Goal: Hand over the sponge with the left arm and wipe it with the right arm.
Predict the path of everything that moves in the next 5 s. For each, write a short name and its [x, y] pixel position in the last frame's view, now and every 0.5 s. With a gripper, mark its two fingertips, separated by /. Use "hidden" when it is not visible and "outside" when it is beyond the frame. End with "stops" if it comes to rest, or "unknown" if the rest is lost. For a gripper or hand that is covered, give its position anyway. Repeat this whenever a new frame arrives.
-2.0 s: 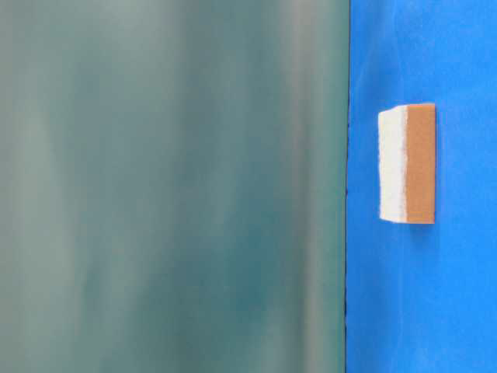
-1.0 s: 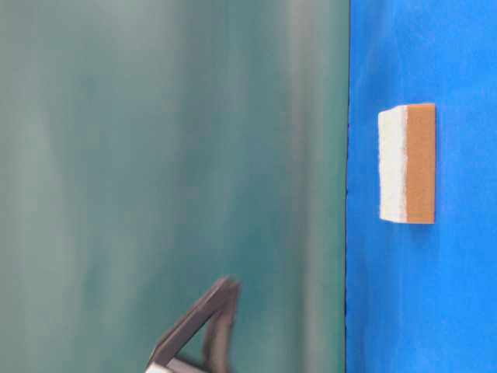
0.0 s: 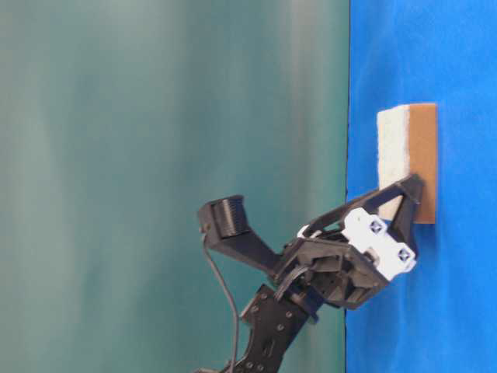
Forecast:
orange and white sponge: [407, 163] [405, 165] [345, 161] [329, 158] [313, 156] [304, 155] [315, 160] [333, 168] [329, 169] [319, 164] [365, 150]
left gripper: [419, 178]/[401, 185] [424, 181]/[416, 183] [356, 182]/[350, 184] [342, 182]/[337, 184] [329, 182]/[324, 185] [321, 183]/[317, 186] [325, 187]/[320, 189] [330, 192]/[324, 194] [324, 190]/[318, 193] [299, 195]/[290, 201] [241, 257]/[229, 257]
right gripper: outside outside outside outside outside [216, 81]/[208, 90] [286, 132]/[274, 138] [337, 155]/[318, 152] [344, 161]/[329, 155] [327, 148]/[321, 146] [374, 133]/[367, 131]

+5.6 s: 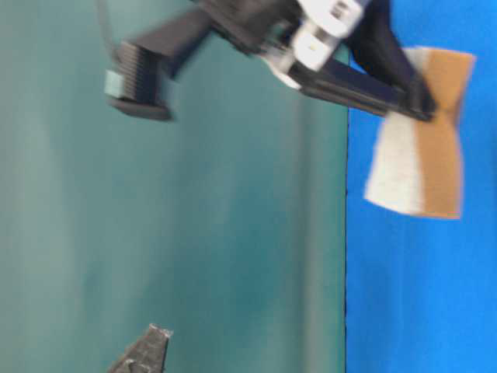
orange and white sponge: [421, 134] [466, 154] [483, 164] [483, 168] [483, 173] [491, 175] [414, 151] [437, 160] [441, 159] [446, 157] [450, 157]
right gripper: [431, 116]/[423, 113] [478, 138]/[470, 135] [495, 148]/[488, 145] [495, 150]/[489, 148] [495, 153]/[490, 151] [495, 147]/[492, 147] [423, 140]/[417, 138] [449, 147]/[441, 144] [452, 146]/[444, 143] [455, 145]/[447, 143] [461, 145]/[450, 142]

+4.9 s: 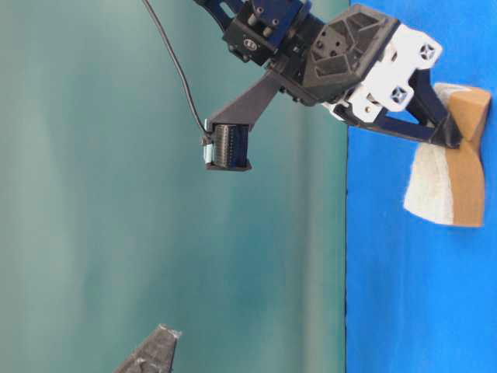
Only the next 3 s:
right gripper: [457, 145]/[450, 142] [473, 148]/[449, 142] [426, 143]/[408, 140] [304, 122]/[286, 124] outside outside outside

